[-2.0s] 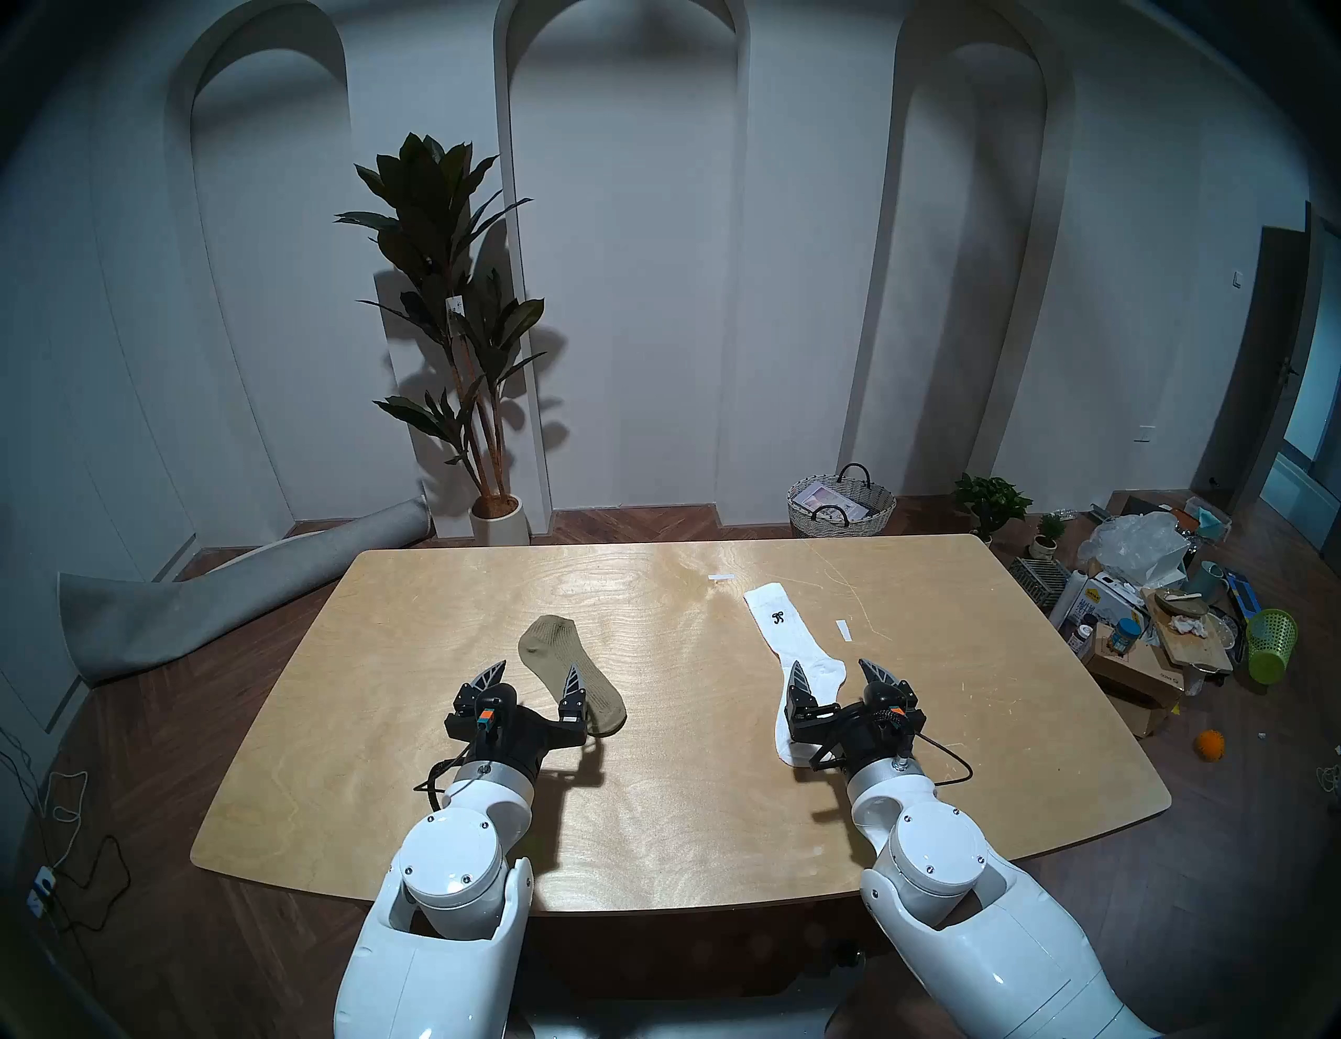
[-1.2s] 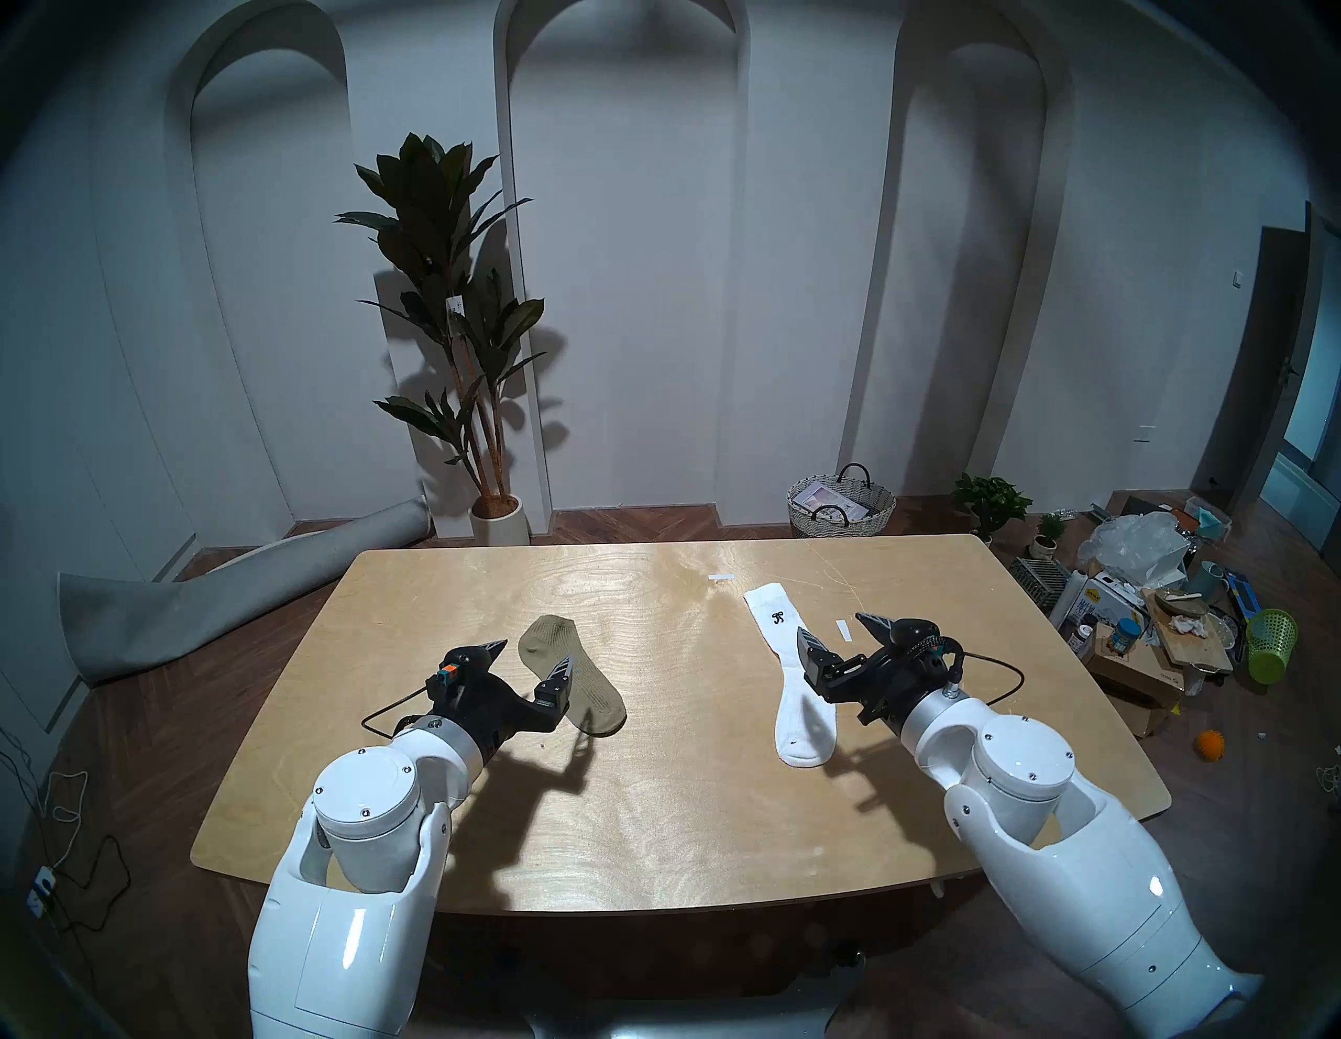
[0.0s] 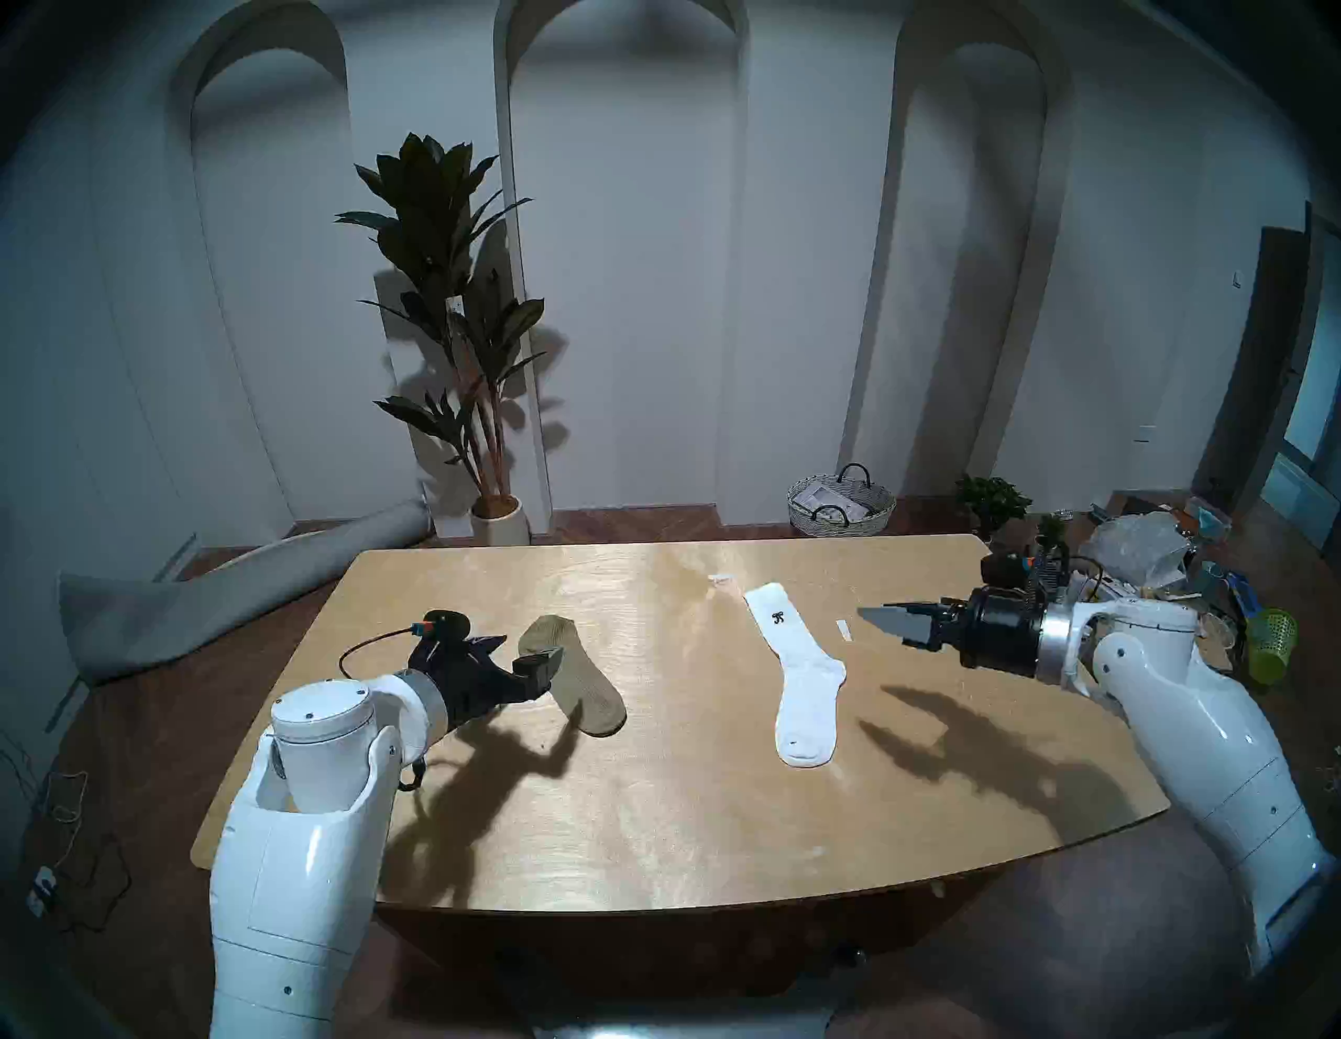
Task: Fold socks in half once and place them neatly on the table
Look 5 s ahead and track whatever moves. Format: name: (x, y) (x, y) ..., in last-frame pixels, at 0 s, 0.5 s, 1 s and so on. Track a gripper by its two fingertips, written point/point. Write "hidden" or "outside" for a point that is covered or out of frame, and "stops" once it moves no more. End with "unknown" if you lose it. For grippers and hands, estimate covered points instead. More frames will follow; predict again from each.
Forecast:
robot's left gripper: (509, 640)/(560, 650) (538, 627)/(587, 638) (500, 618)/(543, 623) (499, 626)/(537, 625) (503, 628)/(537, 623) (517, 637)/(549, 629) (524, 633)/(557, 626) (530, 631)/(561, 629) (538, 637)/(560, 639) (550, 646)/(567, 651) (561, 646)/(561, 646)
robot's right gripper: (885, 606)/(861, 609) (918, 612)/(904, 603) (932, 621)/(928, 600) (907, 633)/(910, 603) (894, 631)/(899, 600) (894, 620)/(902, 588) (902, 624)/(912, 591) (907, 628)/(919, 594) (910, 631)/(925, 596) (914, 633)/(930, 597) (919, 634)/(935, 597)

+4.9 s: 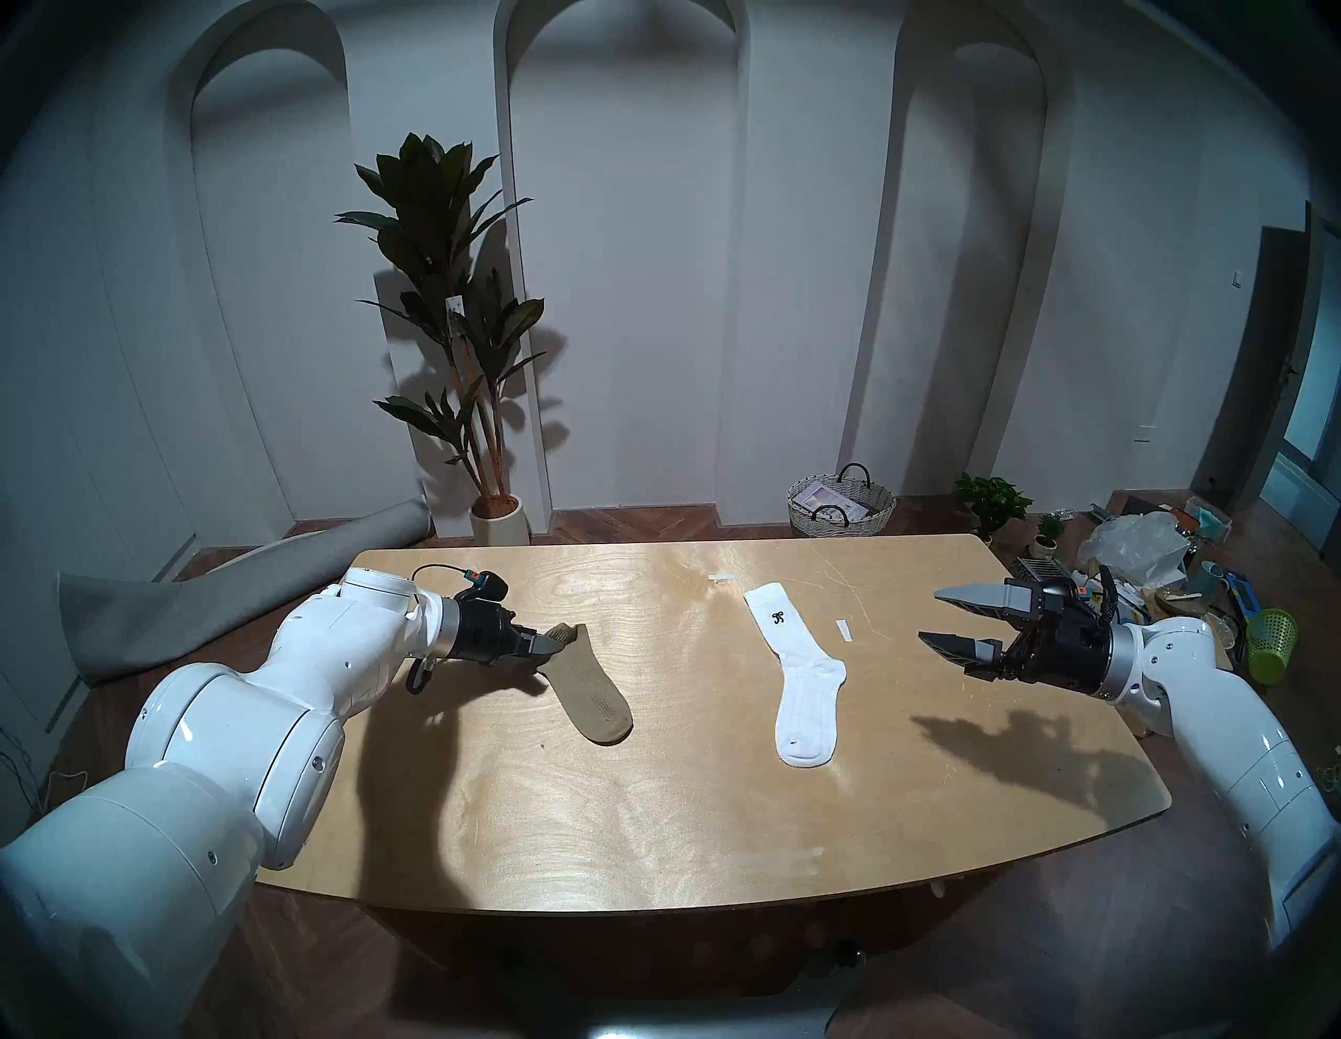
olive brown sock: (583, 683) (582, 668) (581, 652) (580, 637) (583, 640) (585, 643) (588, 647) (590, 653) stops
robot's left gripper: (560, 646)/(561, 647) (562, 627)/(562, 628) (564, 595)/(565, 595) (574, 588)/(575, 589) (571, 581)/(572, 581) (578, 601)/(579, 601) (598, 616)/(599, 616) (593, 637)/(593, 638) (590, 654)/(593, 659) (574, 629)/(592, 659) (524, 548)/(546, 579)
robot's right gripper: (919, 634)/(935, 597) (919, 634)/(936, 597) (917, 636)/(933, 598) (900, 647)/(915, 609) (889, 649)/(902, 610) (878, 644)/(890, 606) (874, 635)/(887, 596) (869, 636)/(882, 596) (867, 635)/(880, 596) (867, 637)/(880, 597) (894, 606)/(906, 566)

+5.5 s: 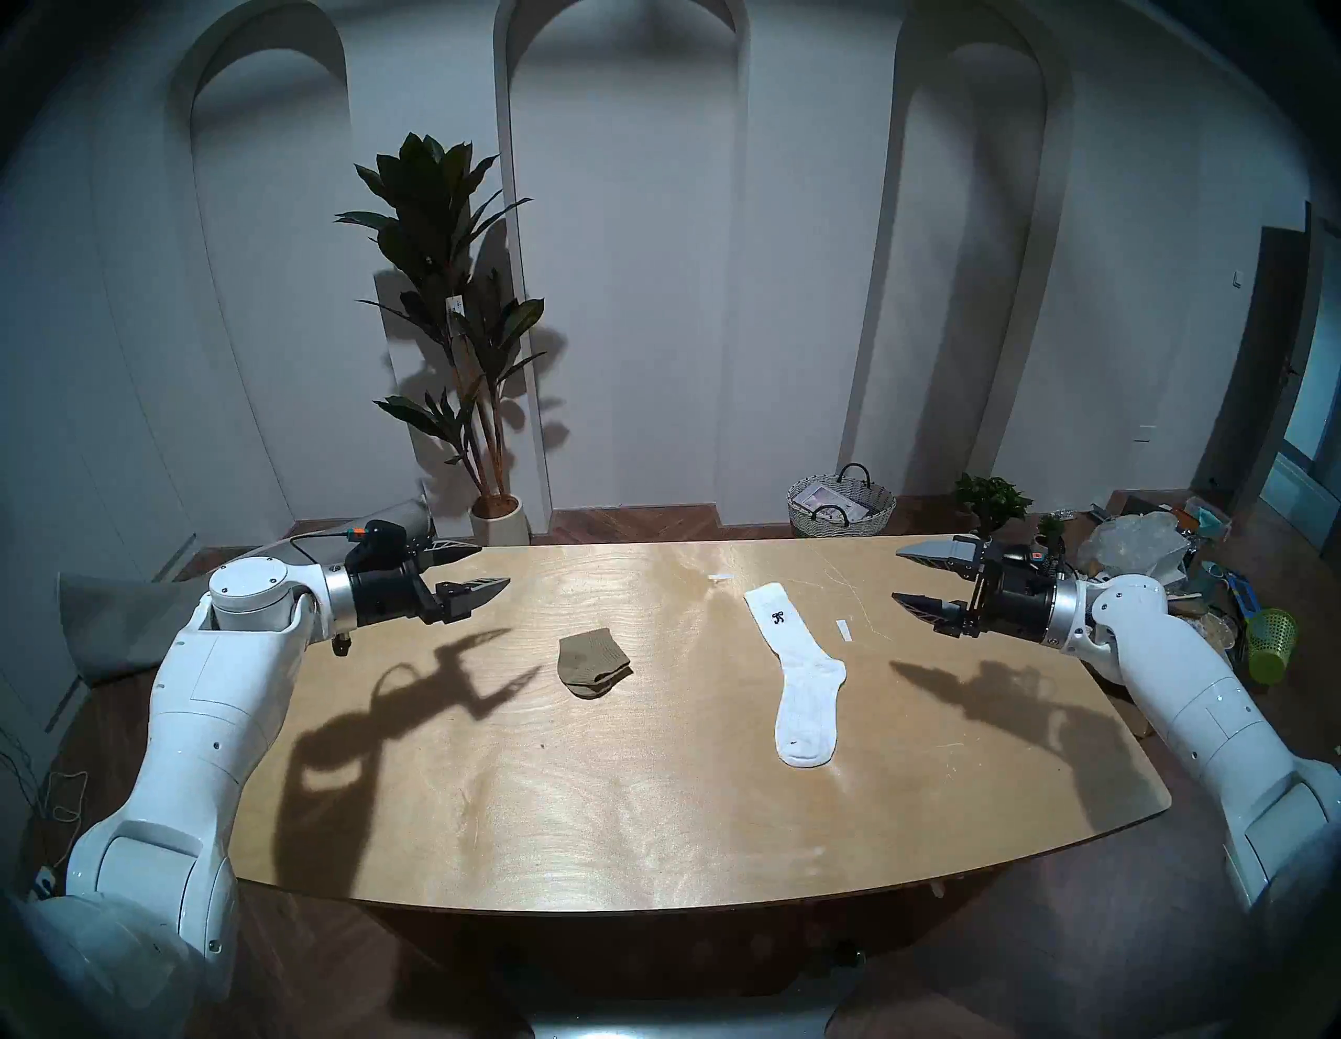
robot's left gripper: (480, 551)/(506, 580) (463, 561)/(491, 588) (460, 566)/(490, 591) (463, 571)/(494, 595) (463, 566)/(497, 589) (459, 562)/(495, 583) (454, 565)/(493, 583) (449, 564)/(491, 580) (407, 533)/(454, 546) (394, 543)/(444, 553) (383, 553)/(435, 561)
robot's right gripper: (892, 595)/(895, 555) (870, 616)/(863, 578) (851, 615)/(838, 578) (833, 614)/(815, 579) (818, 617)/(795, 584) (805, 612)/(778, 580) (804, 609)/(775, 580) (804, 608)/(774, 580) (800, 606)/(769, 581) (782, 605)/(751, 580) (771, 604)/(740, 580)

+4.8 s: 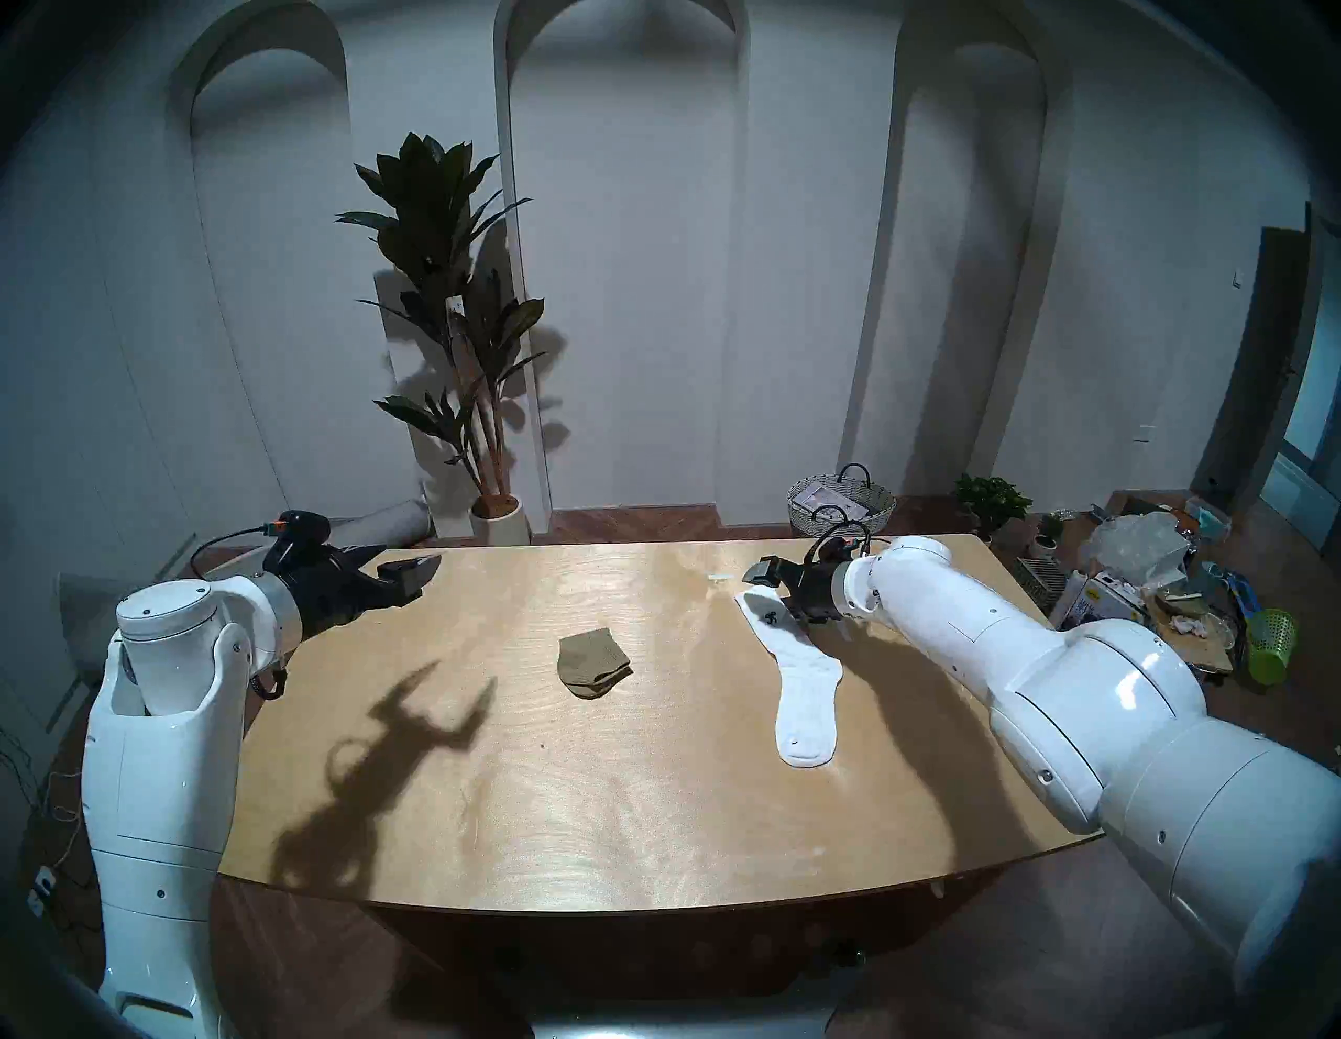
white sock with black logo: (798, 677) (798, 677) (797, 678) (796, 679) (798, 669) (802, 654) (805, 637) (805, 632) (805, 637) (806, 646) (806, 654)
robot's left gripper: (386, 549)/(437, 557) (382, 561)/(435, 566) (383, 565)/(437, 569) (379, 571)/(435, 572) (373, 575)/(430, 572) (371, 579)/(429, 573) (360, 584)/(418, 575) (353, 592)/(411, 579) (350, 597)/(408, 582) (352, 598)/(410, 581) (362, 596)/(419, 579)
robot's right gripper: (773, 604)/(742, 580) (770, 604)/(740, 581) (768, 610)/(740, 591) (752, 610)/(751, 609) (769, 603)/(768, 602) (782, 576)/(781, 575) (783, 558)/(782, 557) (783, 552)/(782, 551) (791, 569)/(790, 568) (793, 588)/(792, 587) (798, 623)/(797, 623)

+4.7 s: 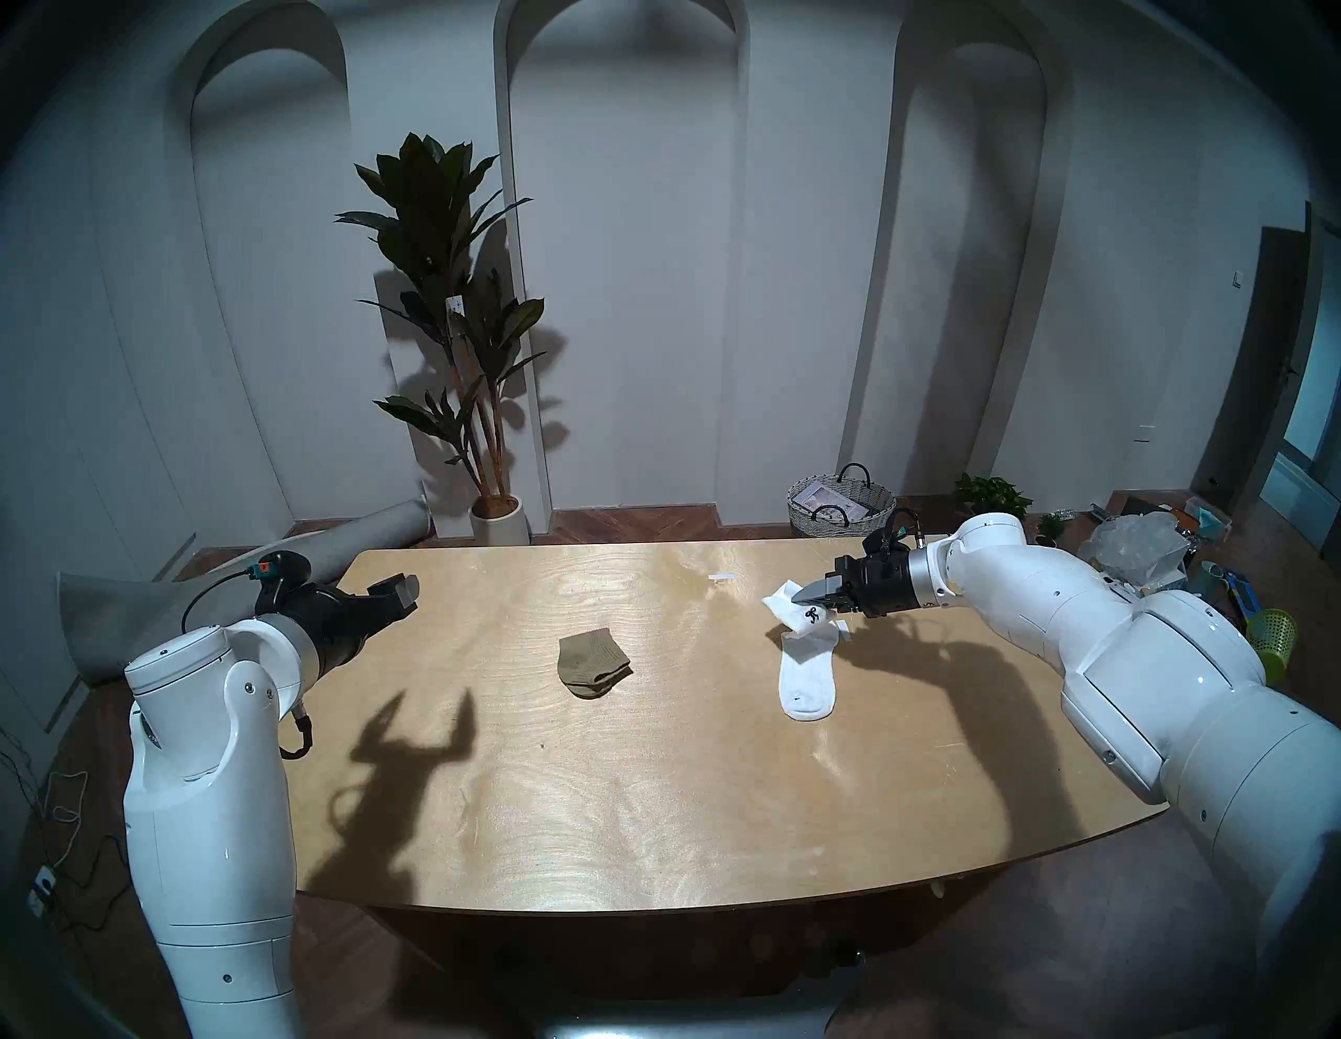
white sock with black logo: (807, 649) (806, 657) (805, 665) (803, 679) (801, 695) stops
robot's left gripper: (356, 598)/(414, 581) (362, 596)/(420, 579) (353, 599)/(412, 582) (365, 598)/(425, 583) (374, 606)/(437, 594) (385, 595)/(448, 585) (382, 605)/(444, 594) (379, 607)/(440, 596) (383, 611)/(443, 597) (380, 625)/(440, 610) (374, 633)/(434, 617)
robot's right gripper: (794, 602)/(793, 601) (798, 633)/(797, 632) (800, 643)/(799, 642) (794, 660)/(793, 660) (787, 688)/(787, 688) (804, 660)/(804, 660) (796, 693)/(795, 694) (792, 662)/(792, 663) (806, 647)/(806, 649) (817, 655)/(817, 658) (806, 666)/(806, 669)

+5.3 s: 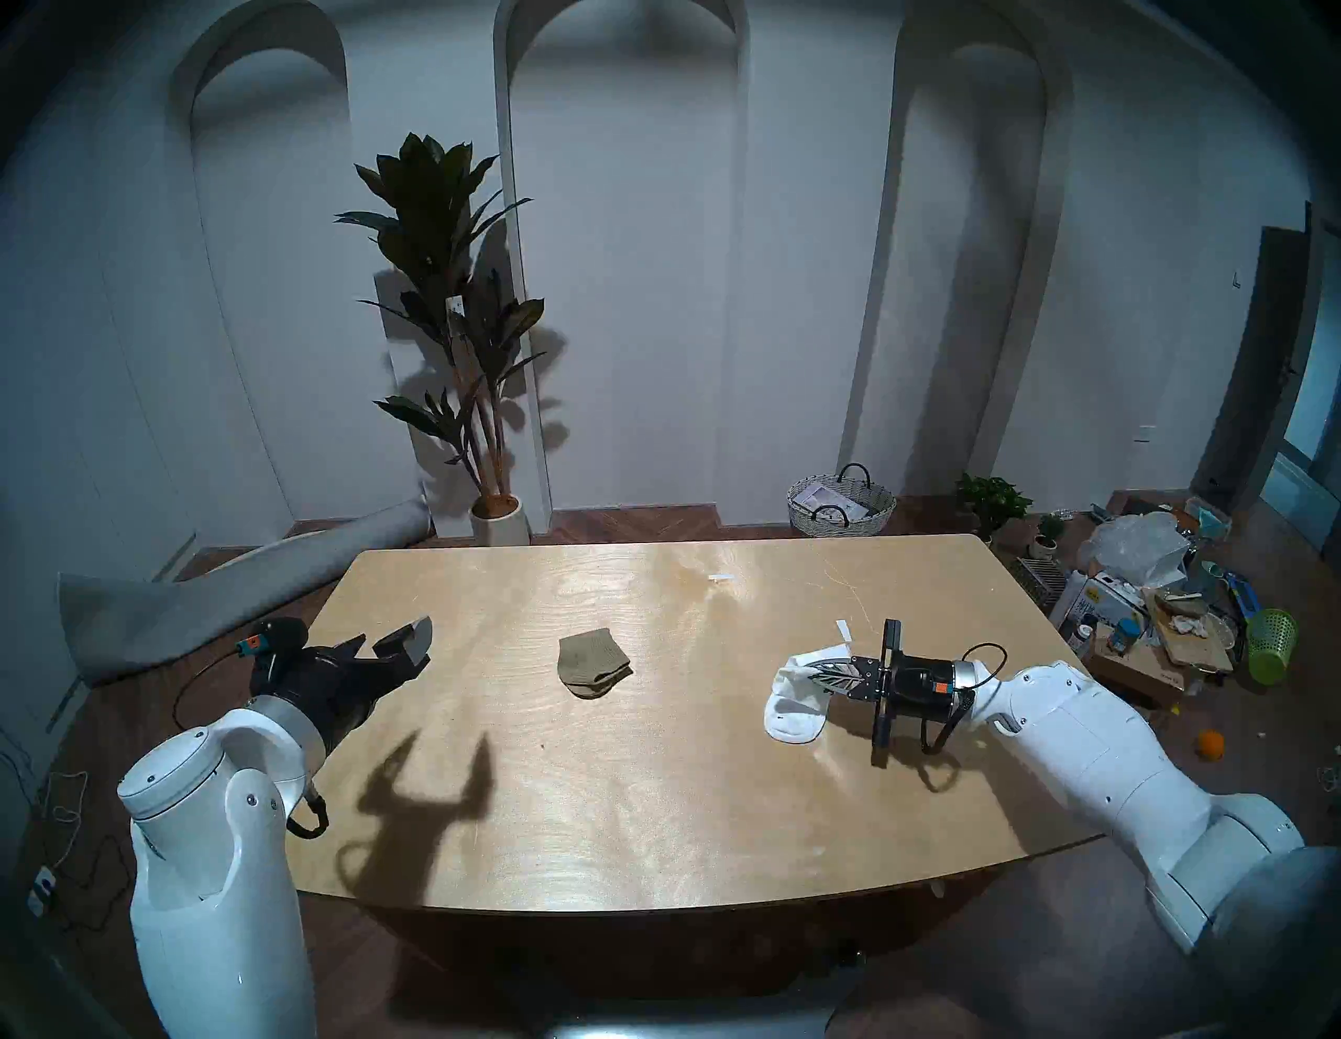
robot's left gripper: (367, 639)/(426, 621) (364, 640)/(423, 622) (369, 637)/(428, 620) (384, 637)/(442, 621) (373, 630)/(432, 614) (359, 609)/(419, 593) (374, 585)/(437, 573) (385, 565)/(449, 558) (398, 555)/(461, 553) (426, 547)/(486, 552) (434, 539)/(493, 551)
robot's right gripper: (803, 669)/(802, 672) (807, 668)/(805, 687) (820, 649)/(813, 716) (847, 641)/(837, 703) (941, 605)/(923, 647) (961, 548)/(942, 569) (920, 515)/(908, 513) (887, 533)/(874, 521) (915, 527)/(894, 510) (912, 541)/(883, 520) (922, 555)/(885, 530)

